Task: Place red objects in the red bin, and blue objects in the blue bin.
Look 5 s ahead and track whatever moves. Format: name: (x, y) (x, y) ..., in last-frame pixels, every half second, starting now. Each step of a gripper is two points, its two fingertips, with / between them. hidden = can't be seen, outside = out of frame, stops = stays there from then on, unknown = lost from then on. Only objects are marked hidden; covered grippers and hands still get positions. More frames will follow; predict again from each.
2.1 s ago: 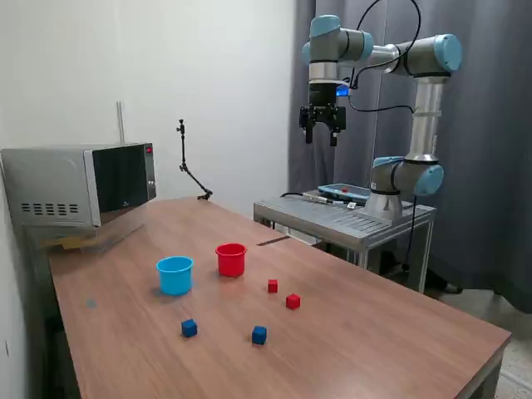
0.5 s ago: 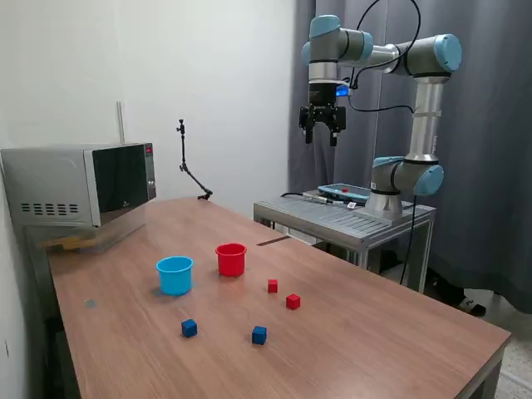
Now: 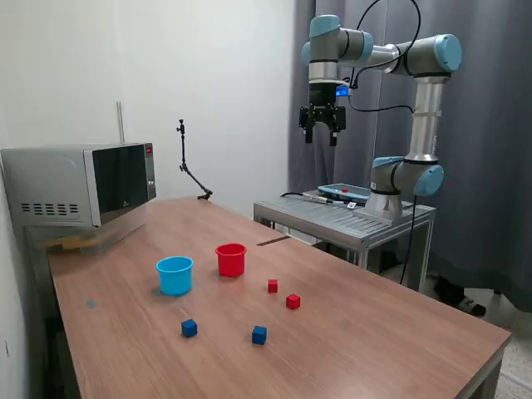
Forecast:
gripper: (310, 143)/(333, 145) (310, 143)/(333, 145) (310, 143)/(332, 145) (310, 143)/(332, 145) (310, 143)/(332, 145) (310, 143)/(332, 146) (305, 148)/(327, 151) (293, 168)/(310, 172) (293, 197)/(309, 205) (293, 214)/(304, 224) (292, 236)/(300, 249)

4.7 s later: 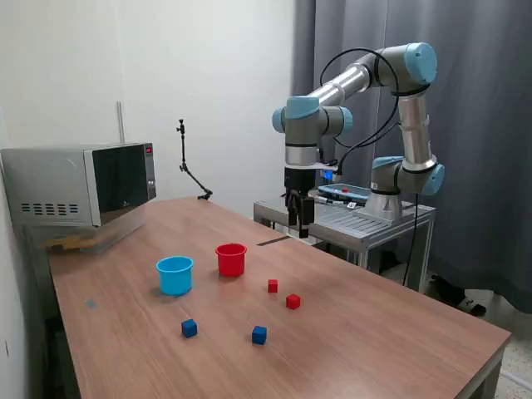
gripper: (293, 225)/(304, 236) (292, 241)/(299, 255) (288, 247)/(293, 261) (286, 252)/(290, 267) (284, 264)/(288, 280) (280, 273)/(285, 289) (271, 272)/(275, 287) stops

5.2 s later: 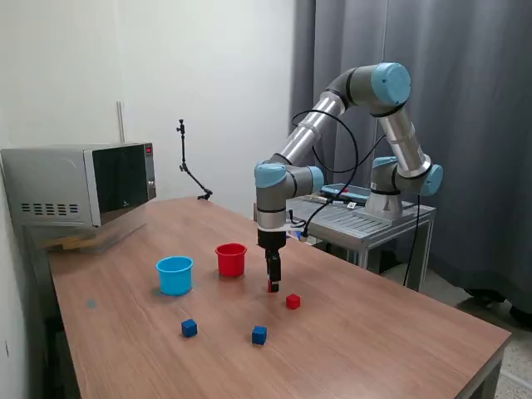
gripper: (272, 275)/(275, 290) (278, 275)/(281, 291) (279, 273)/(283, 289) (278, 273)/(281, 289) (278, 274)/(282, 290) (281, 282)/(282, 288) (281, 287)/(281, 287) (281, 287)/(281, 287) (282, 280)/(285, 290) (281, 275)/(286, 292) (278, 274)/(282, 290)

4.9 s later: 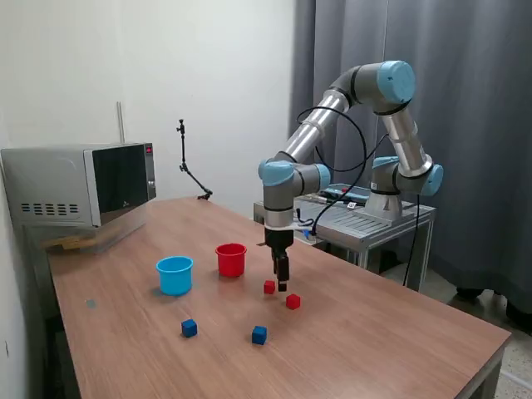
gripper: (278, 274)/(283, 290) (277, 274)/(281, 289) (277, 274)/(282, 290) (277, 274)/(281, 290) (277, 274)/(281, 290) (276, 274)/(280, 290) (274, 275)/(277, 291) (275, 276)/(274, 292) (277, 276)/(272, 293) stops

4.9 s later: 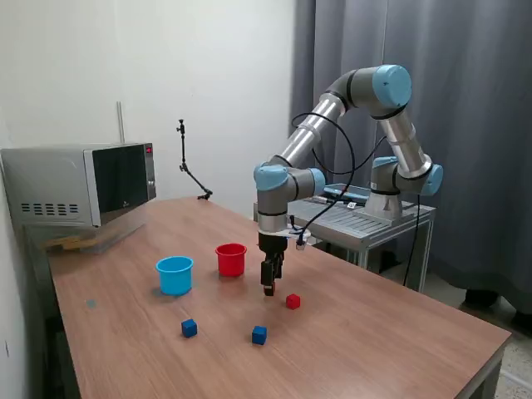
small red cube: (269, 288) (269, 288) (269, 288) (269, 288) (269, 289) (268, 287) (258, 260) (250, 236) (244, 230) (236, 230) (234, 234)
gripper: (278, 279)/(270, 295) (274, 277)/(266, 293) (274, 277)/(265, 292) (277, 278)/(269, 294) (275, 290)/(275, 290) (275, 290)/(275, 290) (264, 264)/(264, 264) (256, 236)/(256, 236) (248, 232)/(248, 232) (242, 233)/(242, 233) (239, 237)/(239, 237)

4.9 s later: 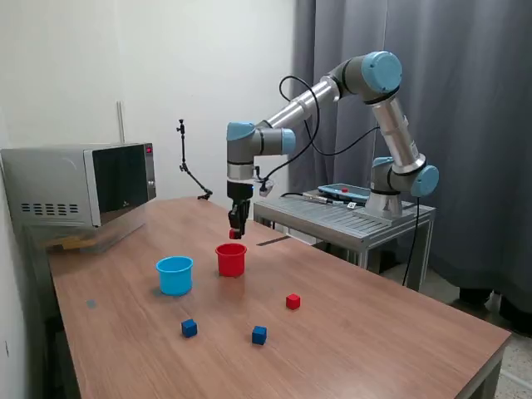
gripper: (240, 236)/(240, 236) (236, 239)/(236, 239) (237, 241)/(237, 241) (241, 233)/(234, 245) (255, 239)/(253, 252) (299, 255)/(315, 270) (309, 260)/(337, 269) (306, 275)/(334, 284) (294, 284)/(322, 294) (289, 288)/(317, 299) (289, 288)/(316, 300)

